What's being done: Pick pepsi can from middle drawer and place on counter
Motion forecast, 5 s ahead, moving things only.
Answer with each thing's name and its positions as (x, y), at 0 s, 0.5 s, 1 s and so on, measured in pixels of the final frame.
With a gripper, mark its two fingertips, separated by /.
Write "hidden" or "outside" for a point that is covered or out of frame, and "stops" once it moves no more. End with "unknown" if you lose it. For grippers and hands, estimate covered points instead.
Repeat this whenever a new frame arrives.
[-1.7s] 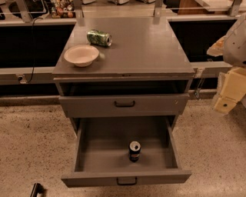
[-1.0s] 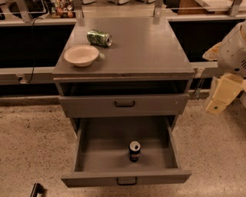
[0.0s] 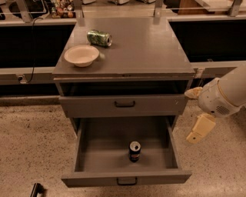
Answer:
robot gripper: (188, 141)/(185, 94) (174, 154)/(178, 107) (166, 157)/(172, 111) (157, 156)/(165, 114) (141, 159)/(152, 120) (137, 158)/(148, 120) (132, 163)/(144, 128) (128, 167)/(141, 135) (126, 165)/(141, 134) (126, 162)/(140, 135) (126, 157)/(137, 139)

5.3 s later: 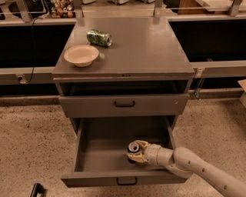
blue Pepsi can: (133, 152) (134, 147) (138, 140) (143, 125) (147, 113) (145, 95) (142, 78) (143, 57) (146, 34) (145, 39) (145, 44)
robot gripper: (127, 155)/(135, 142) (129, 149)/(136, 137) (133, 142)/(139, 127) (139, 127)/(144, 111) (143, 115)/(147, 98) (141, 97)/(145, 80) (140, 79)/(142, 61) (139, 55)/(145, 40) (141, 31)/(151, 18) (138, 35)/(148, 24) (136, 40)/(148, 28)

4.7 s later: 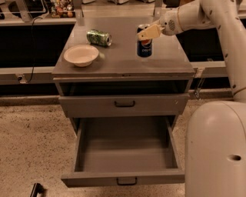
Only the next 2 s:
blue Pepsi can: (145, 41) (145, 45) (146, 50) stops
robot gripper: (137, 37)/(147, 26) (135, 42)/(148, 29) (134, 47)/(149, 33) (137, 48)/(154, 29) (145, 47)/(161, 28)

